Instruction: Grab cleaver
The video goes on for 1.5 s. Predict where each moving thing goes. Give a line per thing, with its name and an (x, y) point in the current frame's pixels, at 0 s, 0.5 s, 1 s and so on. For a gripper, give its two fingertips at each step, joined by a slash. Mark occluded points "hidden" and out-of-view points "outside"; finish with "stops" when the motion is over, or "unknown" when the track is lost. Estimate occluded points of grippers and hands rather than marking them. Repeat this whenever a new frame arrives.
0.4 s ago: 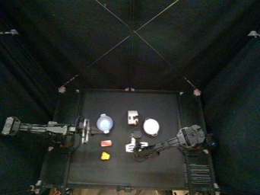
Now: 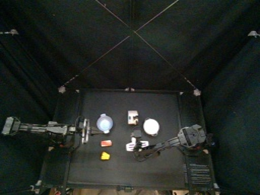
robot's right gripper: (129, 142)/(137, 141) (125, 135)/(133, 132) (123, 121)/(131, 120) (124, 119)/(131, 117)

